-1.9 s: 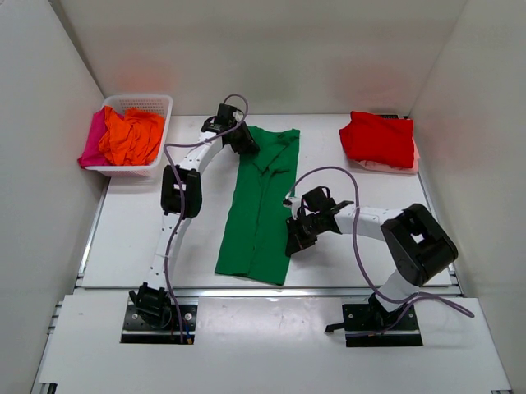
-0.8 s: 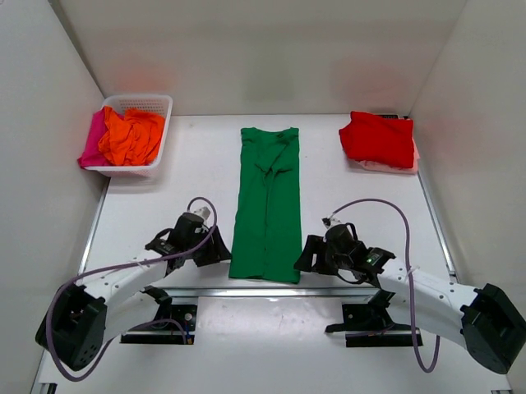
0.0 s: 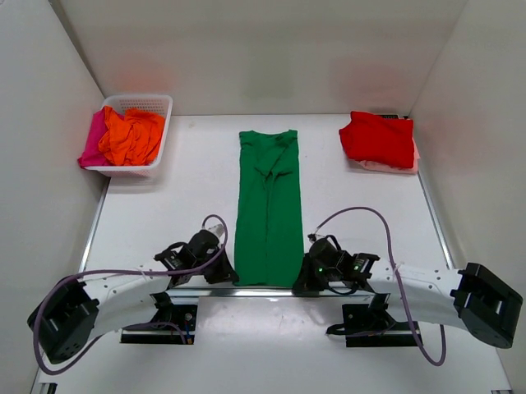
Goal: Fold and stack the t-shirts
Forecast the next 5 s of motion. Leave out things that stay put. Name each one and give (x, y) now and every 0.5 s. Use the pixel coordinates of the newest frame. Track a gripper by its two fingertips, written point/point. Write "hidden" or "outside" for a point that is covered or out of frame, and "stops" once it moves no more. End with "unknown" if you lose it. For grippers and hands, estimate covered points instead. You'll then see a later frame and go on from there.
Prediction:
green t-shirt: (269, 211) (266, 218) (265, 200) (265, 190) (265, 190) (265, 190) (265, 190) (263, 198) (262, 213) (261, 228) (261, 209)
robot's left gripper: (238, 278)/(238, 278) (231, 279)/(231, 279) (235, 211)/(235, 211) (234, 203)/(235, 203) (233, 187)/(239, 183) (224, 194)/(231, 188) (224, 232)/(235, 226) (238, 229)/(238, 229) (232, 268)/(232, 268) (226, 271)/(226, 271) (225, 213)/(225, 213)
robot's right gripper: (294, 288)/(295, 288) (300, 287)/(301, 287) (298, 215)/(299, 215) (295, 205)/(297, 205) (294, 189)/(299, 190) (301, 185)/(312, 187) (297, 233)/(311, 236) (294, 233)/(296, 234) (294, 266)/(295, 266) (296, 267)/(297, 267) (293, 212)/(294, 212)

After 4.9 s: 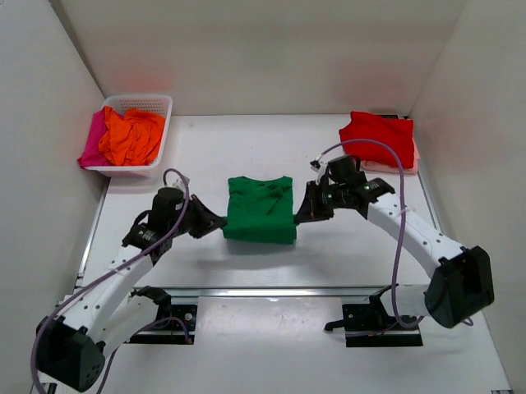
green t-shirt: (261, 210) (263, 207) (270, 199) (271, 199) (271, 199) (271, 199) (263, 198) (260, 206) (260, 218) (261, 214) (261, 210)
robot's left gripper: (225, 221)/(225, 221) (223, 191)/(225, 189) (231, 187)/(235, 184) (238, 187)/(244, 183) (240, 192)/(247, 189) (245, 193)/(245, 193) (239, 186)/(239, 186) (228, 235)/(228, 235) (225, 237)/(225, 237) (224, 207)/(224, 207) (226, 188)/(228, 188)
robot's right gripper: (295, 221)/(296, 221) (295, 192)/(296, 193) (295, 178)/(297, 179) (294, 178)/(295, 178) (294, 178)/(295, 178) (293, 178)/(295, 178) (295, 190)/(297, 190) (295, 241)/(296, 240) (294, 236)/(296, 235) (289, 196)/(290, 196) (285, 179)/(286, 180)

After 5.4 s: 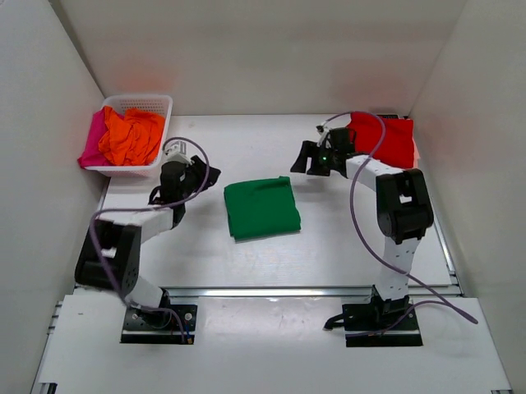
green t-shirt: (261, 209) (263, 209) (265, 210) (266, 210) (305, 165) (352, 128) (375, 125) (382, 118) (384, 124) (383, 133) (383, 137)
robot's left gripper: (211, 174)/(220, 171) (238, 203)/(244, 200) (243, 205)/(247, 202) (241, 206)/(246, 202) (230, 197)/(235, 192) (228, 204)/(233, 200) (228, 211)/(233, 206) (229, 213)/(234, 209) stops
robot's right gripper: (292, 170)/(307, 173) (284, 197)/(302, 200) (272, 198)/(287, 201) (276, 207)/(278, 208) (312, 141)/(314, 140) (368, 122)/(371, 122) (380, 122)/(382, 122) (395, 107)/(398, 107) (391, 117)/(394, 118) (395, 126)/(398, 126) (390, 129)/(394, 128)

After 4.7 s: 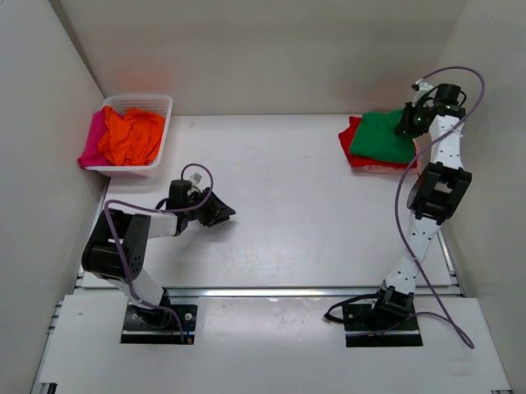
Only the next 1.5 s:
robot's left gripper: (229, 217)/(234, 212) (231, 217)/(236, 213) (230, 221)/(240, 213) (199, 215)/(221, 210)
robot's right gripper: (395, 132)/(398, 132) (388, 127)/(396, 125) (395, 122)/(425, 113) (357, 120)/(393, 117)

